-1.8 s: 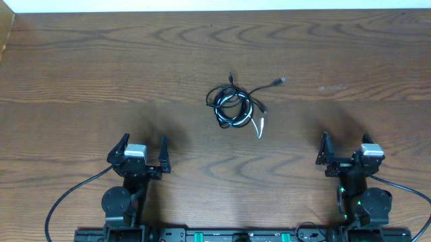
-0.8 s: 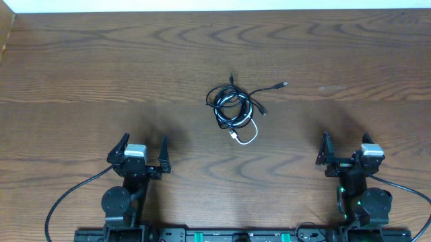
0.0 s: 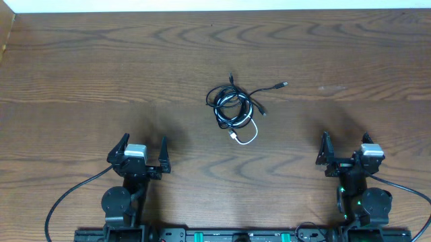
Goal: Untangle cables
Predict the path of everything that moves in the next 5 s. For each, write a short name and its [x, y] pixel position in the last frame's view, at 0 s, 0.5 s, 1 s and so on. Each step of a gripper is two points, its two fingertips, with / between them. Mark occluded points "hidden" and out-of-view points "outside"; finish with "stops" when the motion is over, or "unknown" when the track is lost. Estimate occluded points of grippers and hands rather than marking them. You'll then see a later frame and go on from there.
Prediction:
robot's left gripper: [129, 134]/[165, 139] [129, 134]/[165, 139] [129, 134]/[165, 139] [129, 134]/[164, 139] [125, 129]/[162, 133] [112, 125]/[154, 129] [104, 127]/[150, 131] [89, 105]/[140, 108] [112, 74]/[153, 77] [159, 86]/[189, 97] [168, 94]/[193, 96]

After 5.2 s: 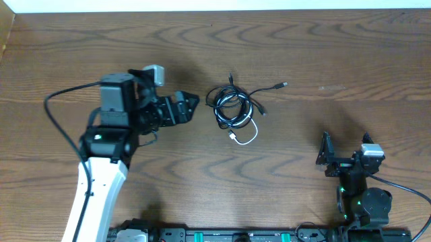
black cable: [236, 103] [236, 103] [236, 103] [236, 103] [237, 104] [240, 107] [243, 109] [244, 110] [245, 111] [252, 114] [264, 120]
white cable: [236, 115] [236, 115] [236, 115] [236, 115] [238, 116] [241, 119] [244, 121] [245, 122] [246, 123] [253, 125] [267, 131]
robot's left gripper: [172, 100]/[198, 98] [183, 105]/[211, 95] [200, 108]/[218, 88] [209, 115]/[225, 97] [219, 117]/[223, 114] [242, 134]/[243, 133] [244, 110]/[262, 106] [196, 92]/[220, 91] [206, 107]/[233, 113] [223, 119]/[224, 119] [247, 141]/[257, 133]

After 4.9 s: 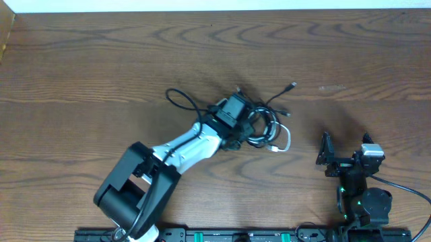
robot's left gripper: [244, 133]/[247, 132] [249, 134]/[267, 131] [231, 106]/[253, 110] [232, 116]/[256, 122] [246, 119]/[247, 119] [243, 96]/[244, 96] [227, 108]/[257, 118] [234, 110]/[255, 122] [226, 104]/[248, 115] [229, 106]/[246, 114] [231, 106]/[247, 114]

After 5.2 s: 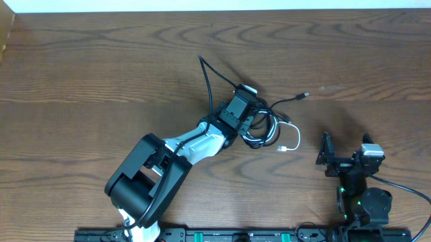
black cable: [263, 120] [256, 106] [255, 103] [253, 105] [250, 103] [264, 115] [256, 110] [254, 107] [252, 105] [250, 103] [249, 100]
white cable: [267, 130] [260, 117] [257, 112] [255, 112] [253, 110] [263, 122] [255, 116] [252, 114] [251, 112] stops
robot's left gripper: [237, 109]/[242, 112] [239, 103]/[240, 103] [239, 99]/[240, 99] [231, 94]/[232, 94] [235, 93]/[236, 94] [252, 102]/[253, 103] [247, 99]/[248, 100] [238, 93]/[239, 94] [239, 92]/[239, 92] [235, 86]/[235, 86] [234, 85]/[234, 85]
robot's right gripper: [326, 134]/[362, 135] [326, 134]/[362, 135] [324, 134]/[360, 134] [327, 131]/[346, 138] [332, 129]/[347, 139] [308, 135]/[323, 140] [313, 130]/[319, 133] [303, 126]/[319, 129] [290, 127]/[305, 125] [283, 133]/[290, 132] [264, 126]/[267, 127]

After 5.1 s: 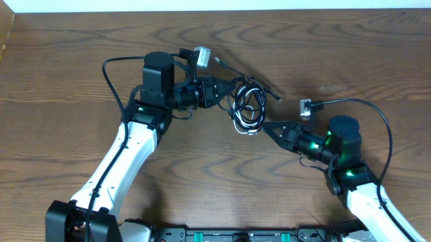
black cable: [249, 99] [250, 103] [252, 107] [254, 111] [255, 108] [255, 109] [253, 119] [255, 124] [255, 124] [256, 123] [254, 114]
white cable: [248, 110] [248, 112] [248, 114] [248, 116] [253, 112] [256, 112] [257, 118] [260, 119] [260, 118] [262, 119] [260, 115]
robot's left gripper: [234, 85]/[234, 85] [234, 85]/[235, 85] [243, 88]/[244, 88] [234, 76]/[235, 77] [205, 65]/[205, 65] [196, 66]/[196, 66] [203, 86]/[219, 81] [214, 115]/[236, 102] [230, 150]/[246, 122] [248, 146]/[259, 117] [253, 129]/[254, 128]
robot's right gripper: [263, 126]/[265, 128] [261, 125]/[262, 127] [257, 131]/[257, 131] [267, 142]/[267, 142] [289, 144]/[289, 144] [317, 130]/[317, 130] [300, 122]/[300, 122] stops

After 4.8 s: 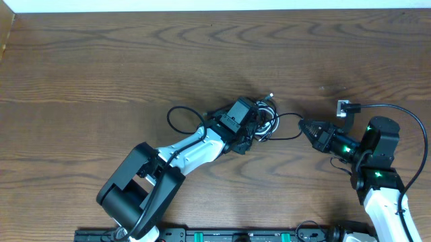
black cable: [259, 122] [246, 101] [213, 55] [240, 74] [251, 81] [257, 88] [251, 92] [246, 88] [237, 83] [242, 84] [256, 79]
white cable: [264, 120] [253, 107] [215, 64] [240, 89] [249, 98] [254, 105] [249, 108] [246, 103] [238, 97] [243, 94] [257, 87]
robot's left gripper: [251, 139]/[255, 129] [237, 107]/[238, 106] [204, 67]/[205, 67] [227, 85]/[229, 85] [237, 92]/[238, 92] [244, 97]/[246, 97] [235, 102]/[237, 102] [238, 100]/[239, 100] [226, 91]/[227, 90] [209, 86]/[210, 85] [238, 78]/[239, 78]
robot's right gripper: [300, 122]/[300, 122] [301, 128]/[301, 128] [317, 134]/[320, 137] [287, 121]/[294, 118] [266, 128]/[270, 125] [264, 128]/[267, 125] [262, 128]/[268, 121] [264, 129]/[266, 128] [262, 127]/[262, 127] [273, 119]/[273, 119] [282, 121]/[282, 121]

